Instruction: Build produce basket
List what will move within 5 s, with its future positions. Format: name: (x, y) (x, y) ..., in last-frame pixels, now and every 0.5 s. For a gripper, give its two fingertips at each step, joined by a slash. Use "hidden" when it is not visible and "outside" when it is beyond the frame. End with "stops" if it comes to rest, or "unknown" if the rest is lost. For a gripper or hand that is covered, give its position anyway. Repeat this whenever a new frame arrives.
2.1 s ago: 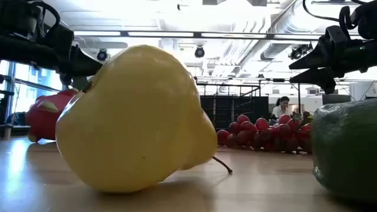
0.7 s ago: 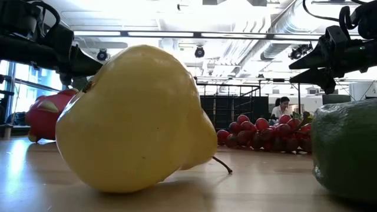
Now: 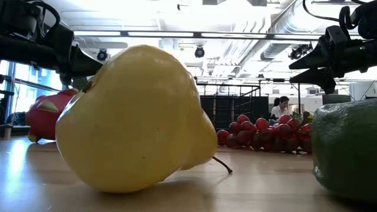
robot's left gripper: (104, 71)/(105, 68) (104, 71)/(105, 68) (104, 71)/(105, 67) (104, 69)/(106, 63) (105, 70)/(106, 62) (104, 39)/(101, 27) (102, 25)/(99, 13) (101, 27)/(96, 15) (95, 52)/(85, 44) (90, 72)/(78, 65) (84, 91)/(72, 88)

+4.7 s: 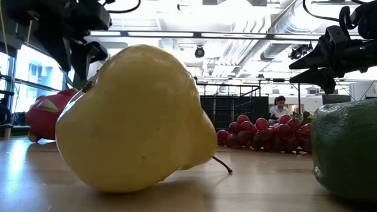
pink dragon fruit: (57, 116) (57, 116) (56, 117) (55, 118) (71, 93) (87, 67) (118, 50) (159, 37) (173, 64) (179, 91) (186, 107)
robot's left gripper: (86, 81)/(73, 75) (83, 94)/(71, 91) (78, 99)/(71, 98) (74, 99)/(74, 99) (73, 97)/(73, 97) (99, 60)/(99, 60) (133, 19)/(133, 19) (166, 9)/(166, 9) (181, 44)/(181, 44) (181, 73)/(181, 73) (181, 90)/(182, 90)

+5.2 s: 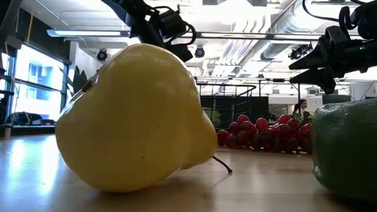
pink dragon fruit: (188, 112) (189, 116) (190, 120) stops
robot's left gripper: (182, 91)/(182, 91) (180, 91)/(184, 90) (191, 67)/(196, 64) (203, 25)/(207, 20) (189, 21)/(193, 15) (162, 11)/(165, 6) outside outside outside outside outside
robot's right gripper: (288, 70)/(289, 81) (288, 70)/(289, 81) (288, 70)/(289, 81) (288, 70)/(289, 81) (288, 70)/(289, 81) (288, 70)/(289, 81) (288, 65)/(290, 85) (288, 64)/(290, 86) (288, 64)/(290, 86) (288, 40)/(287, 68) (306, 44)/(311, 67)

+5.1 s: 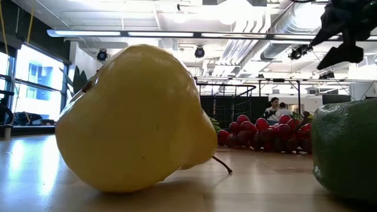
yellow-orange fruit: hidden hidden hidden hidden hidden hidden (306, 81) (247, 51) (218, 46) (211, 58) (212, 77)
robot's right gripper: (312, 48)/(318, 69) (340, 62)/(346, 82) (359, 80)/(354, 95) (359, 108)/(352, 111) (368, 127)/(359, 123) (366, 119)/(358, 116) (302, 72)/(305, 76) (239, 44)/(249, 53) (209, 41)/(217, 46) (203, 74)/(210, 75) (207, 91)/(215, 90)

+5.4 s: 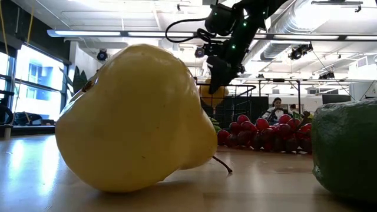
yellow-orange fruit: (213, 93) (213, 103) (212, 112) (212, 122) stops
robot's right gripper: (211, 93)/(219, 92) (213, 95)/(222, 96) (216, 95)/(227, 94) (218, 82)/(231, 85) (210, 64)/(226, 72) (207, 56)/(224, 67) (209, 54)/(226, 66) (214, 55)/(230, 67) stops

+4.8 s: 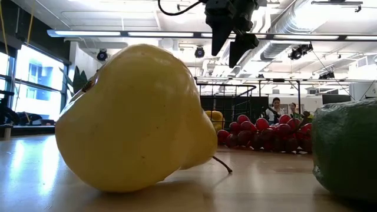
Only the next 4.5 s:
pink dragon fruit: hidden hidden hidden (5, 37) (83, 26) (127, 26) (148, 34) (168, 43) (180, 61) (183, 73)
robot's left gripper: outside outside outside outside (31, 58)/(31, 58) (107, 57)/(107, 57) (143, 46)/(143, 46) (157, 48)/(157, 48) (159, 74)/(159, 74) (159, 83)/(159, 83)
robot's right gripper: (215, 56)/(230, 67) (219, 57)/(234, 68) (220, 56)/(235, 68) (224, 42)/(238, 58) (229, 28)/(243, 46) (231, 30)/(246, 47) (229, 35)/(249, 47) stops

